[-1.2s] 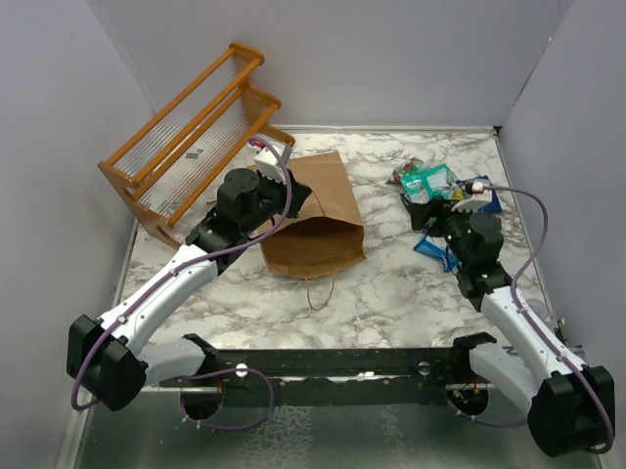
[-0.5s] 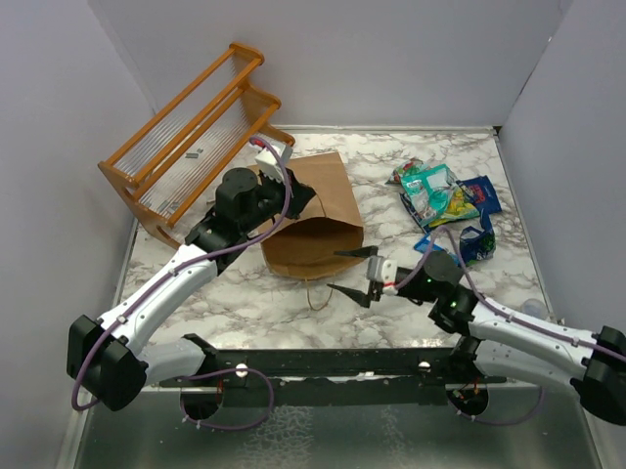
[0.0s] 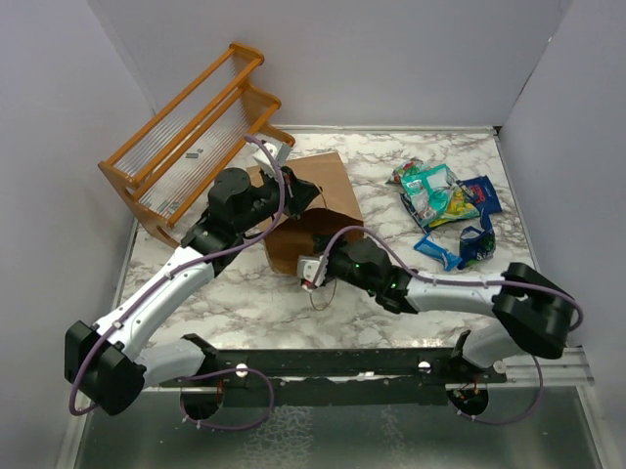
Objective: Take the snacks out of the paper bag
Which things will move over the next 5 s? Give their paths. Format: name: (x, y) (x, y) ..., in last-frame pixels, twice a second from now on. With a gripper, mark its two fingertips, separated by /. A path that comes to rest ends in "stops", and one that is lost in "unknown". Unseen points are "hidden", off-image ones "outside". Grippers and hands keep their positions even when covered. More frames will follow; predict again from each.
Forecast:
robot's right gripper: (309, 254)/(311, 235) (305, 235)/(308, 220) (302, 227)/(307, 209) (296, 226)/(300, 206) (293, 225)/(299, 205) (302, 208)/(308, 193) (306, 193)/(307, 187) (307, 199)/(308, 198) (306, 226)/(306, 225) (316, 238)/(317, 237) (310, 253)/(310, 251)

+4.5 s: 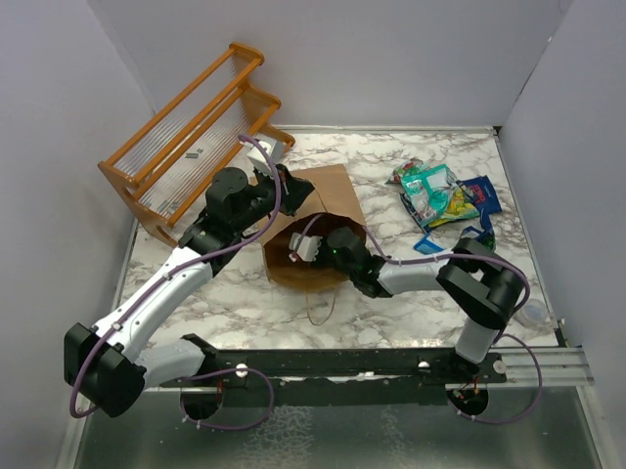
brown paper bag: (312, 226) (308, 222) (306, 220) (307, 221) (309, 230) (307, 239) stops
red snack packet: hidden hidden (343, 219) (392, 177) hidden hidden hidden (438, 241) (435, 243) (431, 246) (429, 246)
robot's left gripper: (313, 183)/(313, 183) (312, 183)/(313, 184) (311, 184)/(311, 184) (310, 183)/(310, 183) (312, 139)/(312, 139) (299, 166)/(299, 166) (273, 168)/(284, 168) (249, 160)/(278, 162) (246, 160)/(276, 163) (210, 147)/(246, 147) (159, 145)/(200, 142)
robot's right gripper: (316, 238)/(317, 237) (310, 253)/(310, 251) (338, 235)/(339, 233) (404, 173)/(407, 172) (424, 183)/(427, 182) (428, 188)/(430, 187) (434, 197)/(436, 197) (434, 203)/(441, 203) (401, 161)/(442, 163) (440, 148)/(484, 142) (483, 155)/(531, 141)

